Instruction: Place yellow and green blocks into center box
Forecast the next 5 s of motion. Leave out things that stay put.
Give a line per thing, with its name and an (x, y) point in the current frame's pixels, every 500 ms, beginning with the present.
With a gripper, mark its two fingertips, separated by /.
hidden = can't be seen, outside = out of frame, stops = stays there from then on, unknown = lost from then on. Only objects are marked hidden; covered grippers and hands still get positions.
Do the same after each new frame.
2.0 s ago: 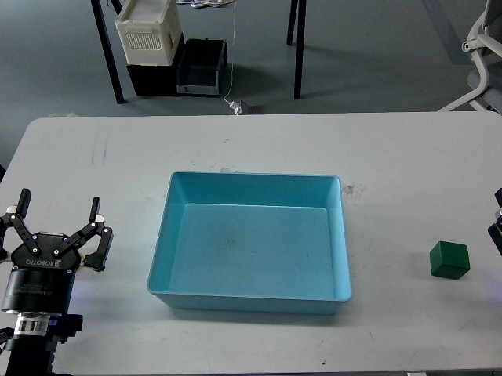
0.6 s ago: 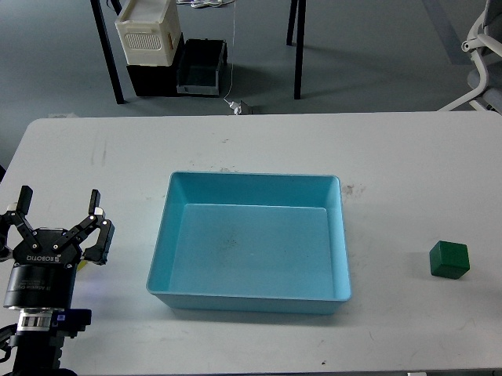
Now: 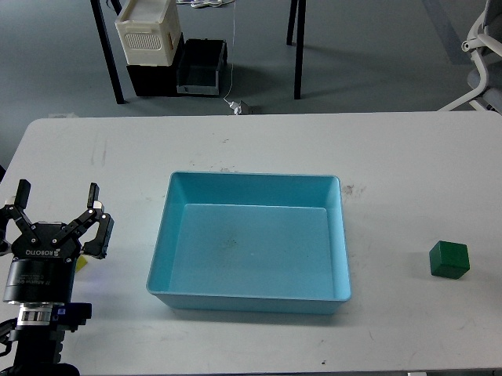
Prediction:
green block: (449, 260) (449, 260) (449, 260) (449, 260) (449, 260) (449, 260) (451, 260) (425, 251) (354, 232) (298, 235) (284, 246)
right gripper: outside outside (453, 192)/(493, 222) (450, 213)/(482, 222) (436, 233)/(464, 238) (427, 243)/(453, 249) (428, 249)/(448, 254) (405, 241)/(420, 246) (336, 222)/(350, 228) (278, 220)/(295, 226) (264, 175)/(295, 189)

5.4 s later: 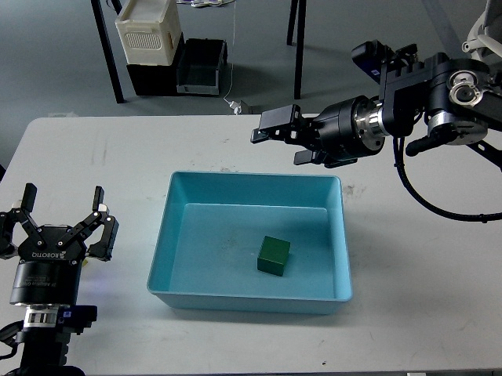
left gripper: (31, 185)/(99, 187) (34, 185)/(101, 188) (38, 186)/(105, 189) (39, 185)/(106, 189) (14, 173)/(42, 175) (0, 147)/(2, 150) (16, 85)/(58, 117) (95, 74)/(115, 120) (145, 134)/(154, 143) (135, 185)/(147, 189) (104, 221)/(117, 228)
right gripper: (253, 137)/(296, 159) (326, 83)/(367, 98) (422, 41)/(463, 37) outside (492, 186)/(500, 163) (490, 184)/(500, 160) (489, 176)/(500, 151) (484, 170)/(500, 144) (480, 172)/(500, 146) stops

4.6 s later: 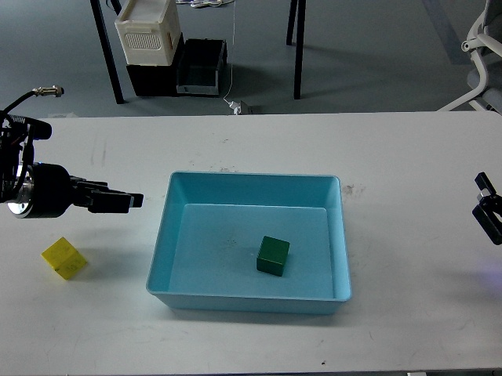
yellow block: (64, 258) (64, 258) (64, 258) (64, 258) (68, 250) (72, 244) (73, 242) (74, 241) (74, 241) (71, 233) (134, 127)
left gripper: (130, 195)/(142, 201) (100, 225)/(113, 232) (81, 242)/(93, 252) (61, 259)/(72, 272) (62, 263)/(70, 270) (66, 260)/(74, 267) (66, 252)/(76, 260) (74, 241)/(84, 252) (79, 237)/(91, 248) (75, 230)/(85, 239) (138, 127)/(147, 131)

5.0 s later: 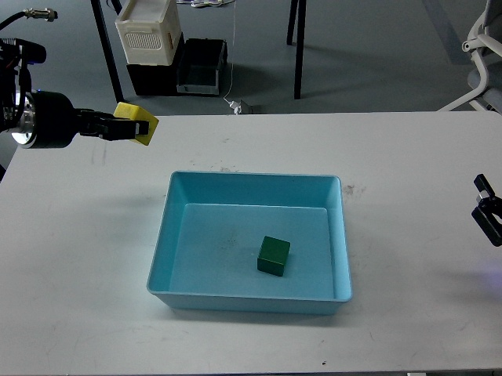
yellow block: (136, 124) (276, 121) (260, 192) (257, 215) (256, 211) (246, 208) (243, 213) (251, 234) stops
left gripper: (140, 125)/(148, 128) (278, 122)/(288, 127) (263, 191)/(272, 200) (260, 214)/(269, 224) (259, 209)/(267, 219) (250, 207)/(258, 217) (246, 211)/(254, 221) (245, 203)/(258, 207) (243, 65)/(269, 38) outside outside
right gripper: (478, 176)/(500, 150) (482, 178)/(500, 151) (482, 180)/(500, 153) (482, 179)/(500, 152) (479, 179)/(500, 152) (476, 179)/(500, 153) (476, 179)/(500, 153) (476, 179)/(500, 152) (478, 172)/(500, 146) (482, 151)/(500, 126) (480, 160)/(500, 134)

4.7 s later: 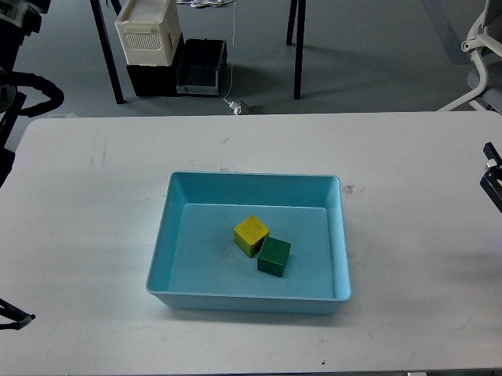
left gripper: outside (0, 122)/(35, 118) (0, 165)/(31, 161) (1, 213)/(47, 207) (3, 231)/(68, 223) (5, 223)/(69, 215) (6, 203)/(71, 197) (10, 179)/(75, 174) (13, 166)/(79, 162) (19, 161)/(86, 160) (38, 163)/(103, 165)
right gripper: (487, 145)/(500, 120) (474, 174)/(500, 147) (469, 200)/(500, 173) (468, 211)/(500, 184) (467, 212)/(500, 184) (467, 210)/(500, 182) (454, 210)/(500, 183) (414, 217)/(476, 186) (390, 219)/(450, 184) (386, 213)/(446, 177) (386, 212)/(446, 176)

